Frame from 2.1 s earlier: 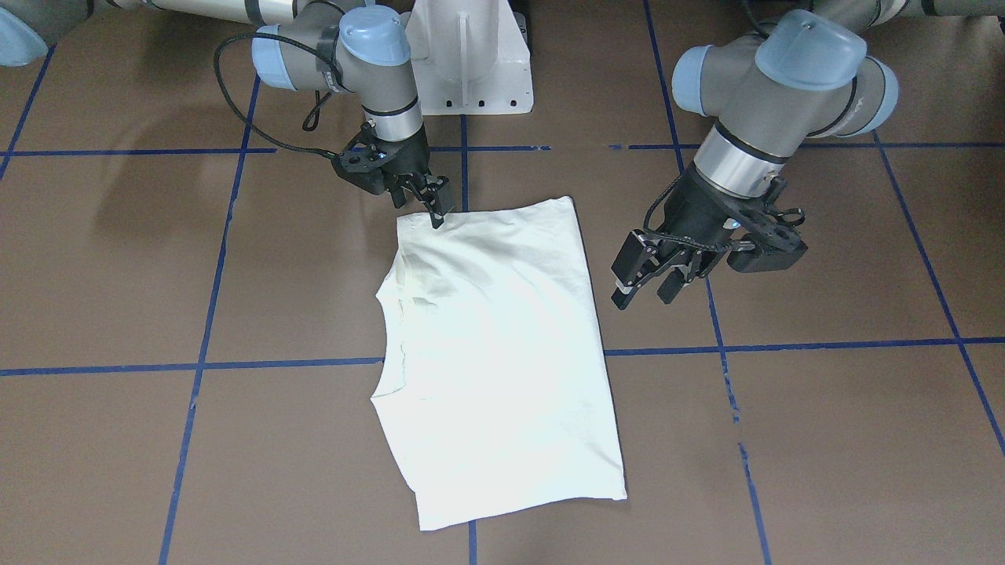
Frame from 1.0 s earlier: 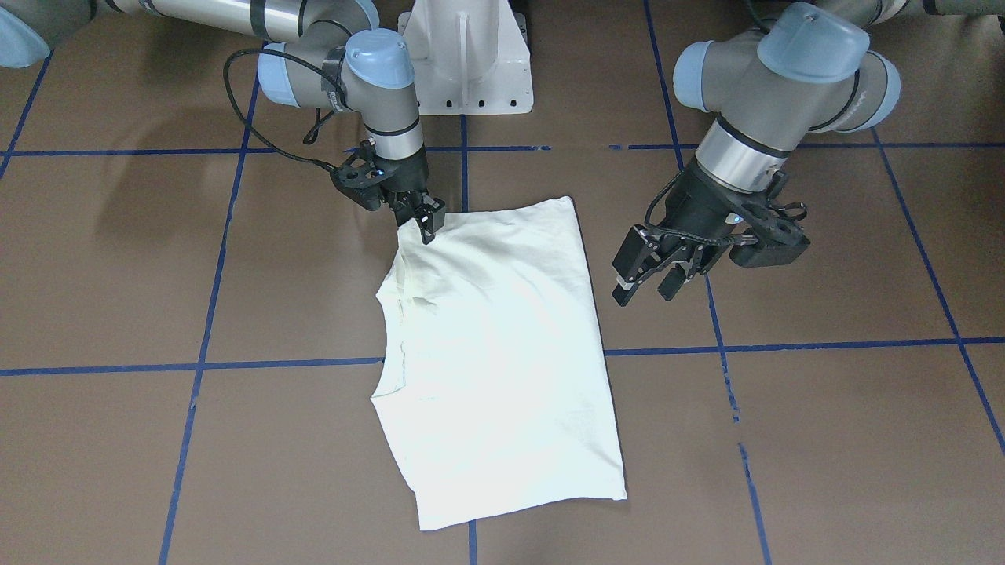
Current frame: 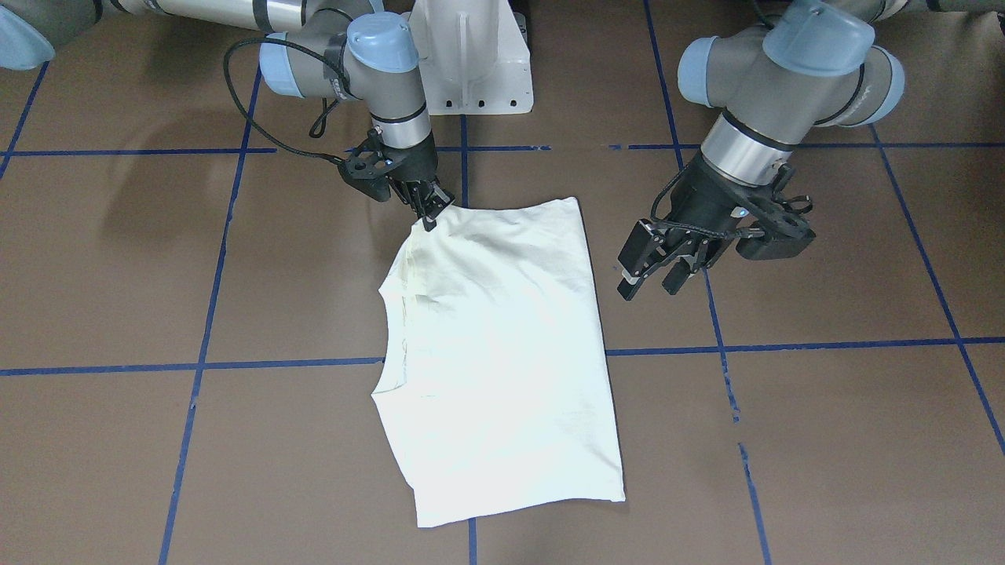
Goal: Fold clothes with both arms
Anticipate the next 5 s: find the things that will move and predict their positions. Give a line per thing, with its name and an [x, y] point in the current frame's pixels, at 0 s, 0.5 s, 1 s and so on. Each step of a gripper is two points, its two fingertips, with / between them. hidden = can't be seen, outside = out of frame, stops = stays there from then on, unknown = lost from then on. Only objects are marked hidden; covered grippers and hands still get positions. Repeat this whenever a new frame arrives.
white t-shirt: [501, 366] [490, 342] [478, 319] [476, 313] [476, 312] [476, 311] [476, 311] [476, 311] [471, 295] [464, 273] [457, 252]
robot's left gripper: [666, 293]/[624, 297] [628, 242]/[591, 247] [604, 213]/[569, 220] [598, 196]/[565, 205] [587, 183]/[555, 195] [572, 168]/[542, 181] [568, 167]/[542, 179] [560, 172]/[549, 177] [553, 170]/[553, 170] [539, 120]/[539, 120] [528, 101]/[527, 101]
robot's right gripper: [431, 229]/[428, 228] [417, 192]/[415, 191] [414, 179]/[412, 178] [415, 177]/[413, 176] [415, 176]/[412, 175] [412, 176]/[409, 175] [413, 175]/[410, 174] [414, 175]/[411, 173] [413, 175]/[410, 173] [392, 143]/[389, 142] [385, 134]/[382, 133]

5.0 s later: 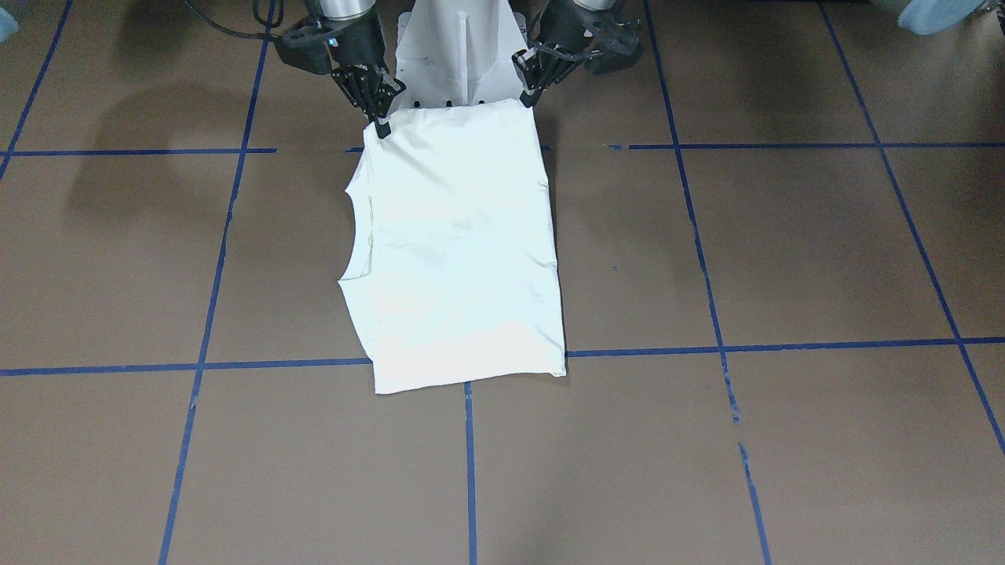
white t-shirt: [457, 251] [457, 285] [461, 302] [466, 317] [473, 332] [474, 337] stops
robot's left gripper: [527, 105]/[526, 105] [529, 189]/[528, 189] [552, 282]/[551, 282] [571, 340]/[570, 340] [581, 379]/[579, 380] [609, 406]/[584, 415] [634, 384]/[610, 389] [648, 367]/[633, 368] [613, 349]/[613, 349] [580, 327]/[580, 327] [550, 299]/[549, 299]
robot's right gripper: [385, 137]/[382, 136] [383, 213]/[380, 212] [401, 290]/[398, 288] [404, 339]/[401, 337] [402, 373]/[398, 370] [397, 393]/[388, 384] [389, 390]/[389, 390] [400, 386]/[400, 386] [394, 378]/[394, 378] [431, 334]/[431, 334] [432, 329]/[432, 329]

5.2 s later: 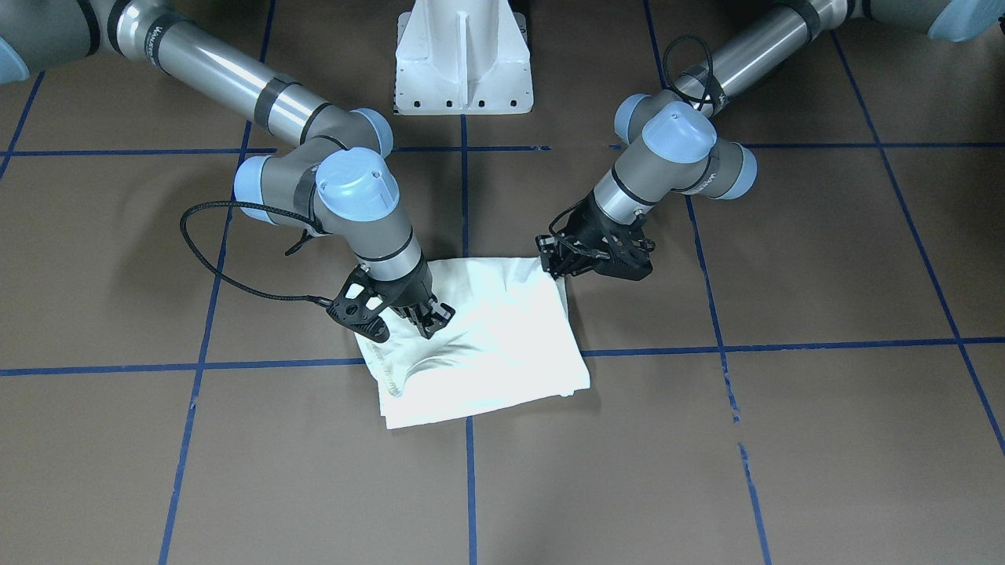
robot's left gripper: [541, 286]/[541, 286] [545, 256]/[545, 256] [549, 211]/[548, 211] [535, 234]/[535, 234] [535, 260]/[535, 260] [552, 269]/[551, 269] [596, 297]/[596, 297] [725, 307]/[725, 307] [970, 308]/[970, 308] outside outside
robot's right gripper: [430, 335]/[430, 335] [426, 345]/[426, 345] [418, 354]/[418, 354] [413, 360]/[413, 360] [410, 362]/[410, 362] [405, 368]/[405, 368] [372, 384]/[372, 384] [242, 391]/[242, 391] outside outside outside

